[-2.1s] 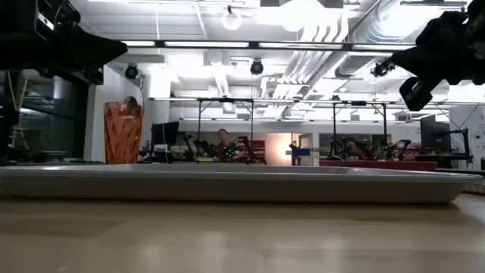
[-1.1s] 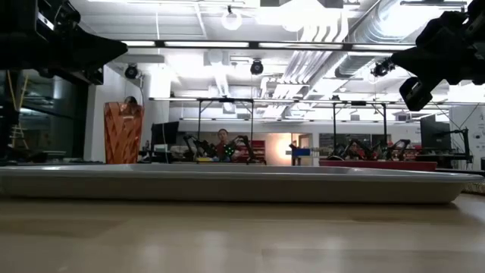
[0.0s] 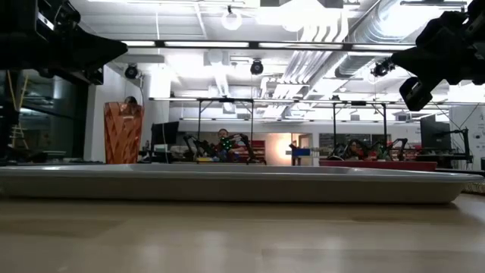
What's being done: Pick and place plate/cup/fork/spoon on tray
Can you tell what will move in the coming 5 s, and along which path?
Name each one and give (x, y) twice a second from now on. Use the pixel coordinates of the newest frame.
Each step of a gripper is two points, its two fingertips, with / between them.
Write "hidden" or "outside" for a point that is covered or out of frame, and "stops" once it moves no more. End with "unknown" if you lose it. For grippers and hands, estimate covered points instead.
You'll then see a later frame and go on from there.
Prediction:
robot's left gripper: (127, 49)/(127, 49) (127, 49)/(127, 49) (127, 49)/(127, 49) (127, 49)/(127, 49) (127, 49)/(127, 49) (127, 48)/(127, 48) (136, 27)/(136, 26) (145, 56)/(157, 55) (139, 81)/(155, 81) (137, 90)/(154, 90) (139, 95)/(152, 95)

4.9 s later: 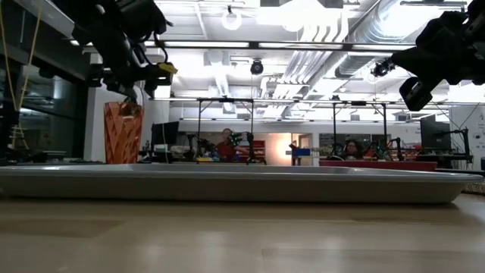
orange translucent cup: (123, 136) (124, 136) (107, 144) (104, 145) (98, 140) (90, 133) stops
metal fork: (124, 132) (125, 131) (112, 129) (110, 126) (100, 120) (92, 116) stops
metal spoon: (124, 130) (124, 130) (117, 148) (114, 151) (107, 142) (100, 135) stops
robot's left gripper: (138, 96)/(153, 96) (144, 94)/(146, 94) (144, 93)/(144, 93) (144, 91)/(144, 91) (130, 81)/(130, 81) (119, 80)/(119, 80) stops
robot's right gripper: (394, 60)/(394, 60) (394, 60)/(394, 60) (394, 60)/(394, 60) (394, 60)/(394, 60) (394, 60)/(394, 60) (394, 60)/(394, 60) (394, 60)/(394, 60) (394, 60)/(394, 60) (378, 39)/(378, 39) (336, 58)/(336, 58) (229, 91)/(229, 91)

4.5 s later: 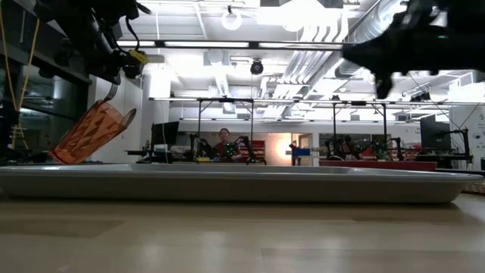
robot's left gripper: (119, 82)/(119, 82) (119, 82)/(119, 82) (119, 82)/(119, 82) (119, 83)/(119, 83) (119, 83)/(119, 83) (127, 84)/(127, 84) (131, 82)/(131, 82) (126, 84)/(126, 84) (122, 86)/(122, 86) (118, 83)/(118, 83) (117, 83)/(117, 83)
robot's right gripper: (336, 58)/(336, 58) (229, 91)/(229, 91) (172, 111)/(172, 111) (133, 125)/(133, 125) (141, 131)/(141, 131) (139, 132)/(139, 132) (137, 131)/(137, 131) (134, 120)/(134, 120) (133, 119)/(133, 119) (138, 122)/(138, 122) (139, 133)/(139, 133)

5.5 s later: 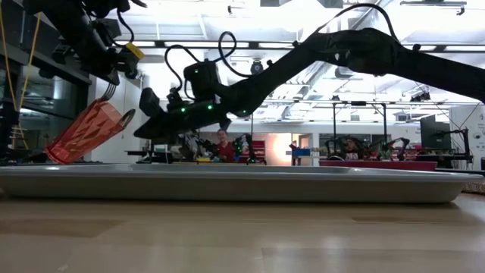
orange translucent cup: (86, 133) (87, 136) (87, 137) (87, 137) (87, 137) (87, 137) (86, 136) (85, 137) (79, 132) (79, 131) (74, 129)
metal fork: (88, 117) (89, 118) (90, 118) (90, 118) (90, 118) (90, 118) (90, 119) (90, 125) (87, 128) (86, 127) (83, 124)
metal spoon: (96, 135) (98, 137) (98, 138) (98, 139) (96, 139) (96, 139) (94, 134) (93, 139) (87, 135) (86, 132) (81, 129)
robot's left gripper: (117, 83)/(117, 83) (119, 85)/(119, 85) (122, 84)/(122, 84) (122, 84)/(122, 84) (121, 84)/(121, 84) (122, 84)/(122, 84) (123, 85)/(123, 85) (120, 94)/(120, 94) (117, 101)/(117, 101) (115, 100)/(115, 100) (109, 97)/(109, 97)
robot's right gripper: (135, 134)/(135, 134) (138, 149)/(138, 149) (136, 148)/(136, 148) (130, 137)/(130, 137) (128, 143)/(128, 143) (123, 139)/(123, 139) (119, 126)/(119, 126) (117, 115)/(117, 115) (116, 117)/(116, 117) (123, 119)/(123, 119) (125, 120)/(125, 120)

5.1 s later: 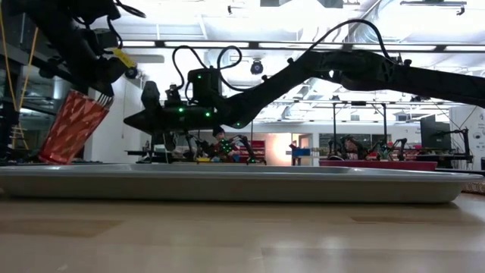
orange translucent cup: (73, 128) (73, 128) (74, 129) (78, 131) (82, 134) (88, 137) (118, 155) (126, 155) stops
metal fork: (82, 124) (82, 124) (82, 124) (85, 127) (87, 130) (91, 137) (126, 159) (133, 159) stops
metal spoon: (80, 129) (80, 129) (81, 129) (87, 132) (92, 137) (97, 141) (127, 159) (134, 160) stops
robot's left gripper: (109, 97)/(109, 97) (108, 97)/(108, 97) (110, 98)/(110, 98) (116, 99)/(116, 99) (117, 102)/(117, 102) (117, 102)/(118, 102) (117, 100)/(124, 101) (118, 96)/(125, 97) (128, 101)/(135, 101) (133, 66)/(138, 62) (133, 69)/(138, 65)
robot's right gripper: (125, 120)/(125, 120) (113, 122)/(113, 122) (115, 125)/(119, 132) (116, 126)/(122, 133) (116, 127)/(122, 134) (116, 128)/(122, 135) (116, 130)/(122, 136) (136, 127)/(140, 134) (149, 137)/(154, 142) (149, 125)/(155, 130) (158, 104)/(163, 110)

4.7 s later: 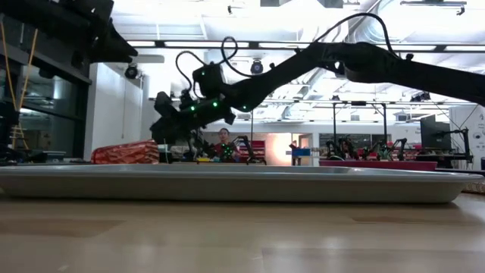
robot's left gripper: (133, 61)/(137, 56) (130, 75)/(135, 71) (130, 89)/(136, 86) (148, 84)/(155, 82) (154, 109)/(161, 113) (153, 130)/(161, 135) (137, 132)/(146, 137) (145, 134)/(153, 138) (140, 140)/(148, 144) (140, 141)/(144, 143) (141, 140)/(143, 141)
robot's right gripper: (151, 129)/(157, 135) (190, 112)/(197, 114) (242, 113)/(248, 112) (303, 85)/(308, 90) (315, 86)/(320, 92) stops

